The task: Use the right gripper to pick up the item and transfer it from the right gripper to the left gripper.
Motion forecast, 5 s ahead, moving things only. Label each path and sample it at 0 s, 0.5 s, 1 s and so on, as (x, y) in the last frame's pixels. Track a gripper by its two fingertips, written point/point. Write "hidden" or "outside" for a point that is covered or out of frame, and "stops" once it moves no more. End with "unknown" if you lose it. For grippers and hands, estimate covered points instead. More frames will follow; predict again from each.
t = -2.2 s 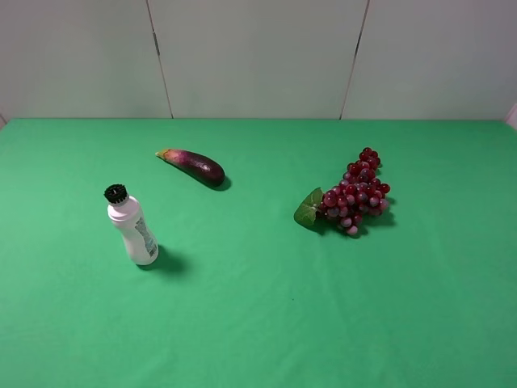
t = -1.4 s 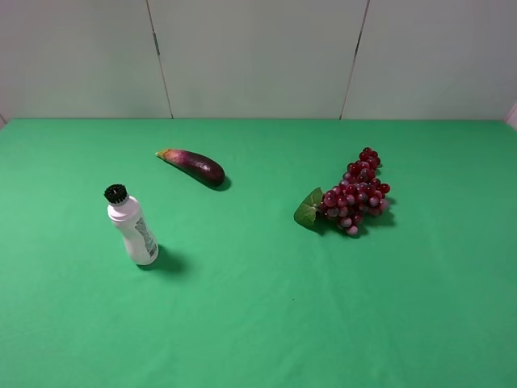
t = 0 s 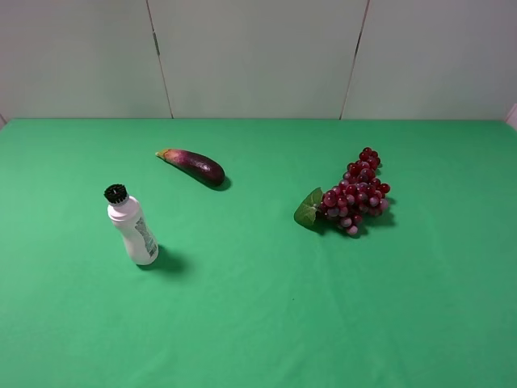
right gripper: outside (408, 191)/(484, 198) (347, 173)/(409, 179) (341, 177)/(400, 188) (336, 180)/(392, 194) (332, 184)/(387, 200) (332, 190)/(386, 207) (331, 196)/(384, 213) (334, 199)/(374, 213) (349, 202)/(362, 207) (353, 182)/(366, 187)

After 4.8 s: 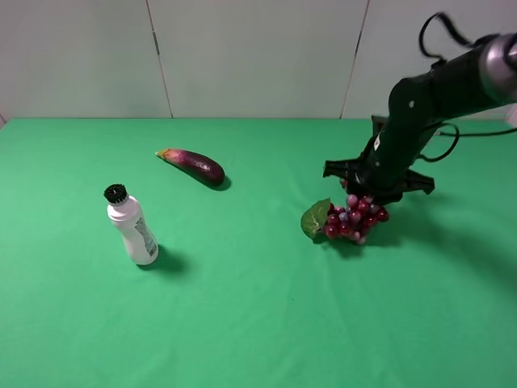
bunch of red grapes: (353, 205) (372, 164) (373, 144) (361, 146) (349, 147) (343, 147) (345, 146) stops
left gripper: outside outside outside outside outside outside outside outside (255, 74)/(249, 138) (280, 85)/(278, 146) (305, 96)/(306, 154)
right gripper: (352, 200)/(365, 205) (355, 139)/(365, 148) (350, 114)/(358, 126) (340, 119)/(346, 132) (330, 124)/(334, 139) (326, 127)/(330, 141) (328, 127)/(331, 140) stops

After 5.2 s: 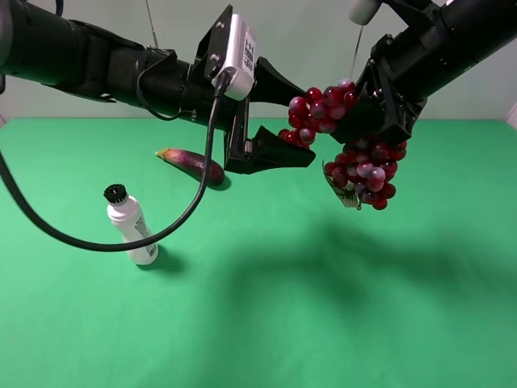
bunch of red grapes: (348, 144) (348, 144) (348, 144) (348, 145) (348, 147) (343, 156) (334, 166) (327, 170) stops
left gripper: (313, 99)/(315, 157) (331, 107)/(336, 164) (337, 114)/(343, 169) (339, 121)/(346, 173) (335, 139)/(338, 152) stops
right gripper: (331, 128)/(334, 140) (331, 128)/(334, 140) (331, 128)/(334, 140) (331, 128)/(335, 140) (333, 129)/(336, 141) (335, 128)/(331, 148) (340, 123)/(334, 139) (349, 107)/(343, 118) (422, 96)/(421, 109) outside outside

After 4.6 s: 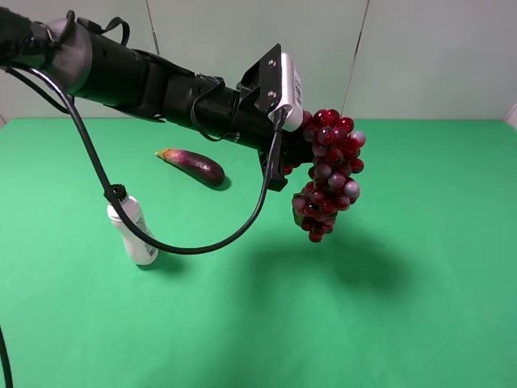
bunch of red grapes: (325, 171) (325, 171) (326, 171) (326, 171) (326, 171) (326, 171) (326, 171) (316, 144) (302, 103) (243, 89) (179, 78)
left gripper: (334, 141)/(337, 154) (334, 141)/(337, 154) (334, 141)/(337, 154) (334, 141)/(337, 154) (334, 141)/(337, 154) (334, 141)/(337, 154) (334, 141)/(337, 154) (321, 115)/(323, 128) (300, 76)/(301, 90) (239, 69)/(237, 83) (174, 65)/(168, 79)

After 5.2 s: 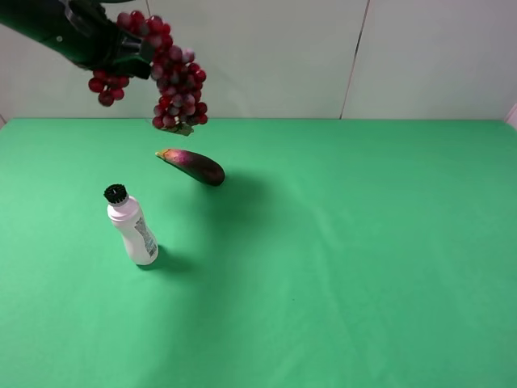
bunch of red grapes: (158, 74) (136, 108) (111, 140) (92, 158) (90, 160) (91, 166) (91, 169) (88, 171) stops
left gripper: (153, 64)/(146, 78) (134, 101)/(125, 110) (112, 136)/(100, 141) (91, 158)/(79, 162) (90, 167)/(78, 170) (100, 178)/(79, 182) (110, 182)/(70, 189) (112, 173)/(54, 178) (76, 126)/(14, 131) (27, 97)/(0, 103) outside

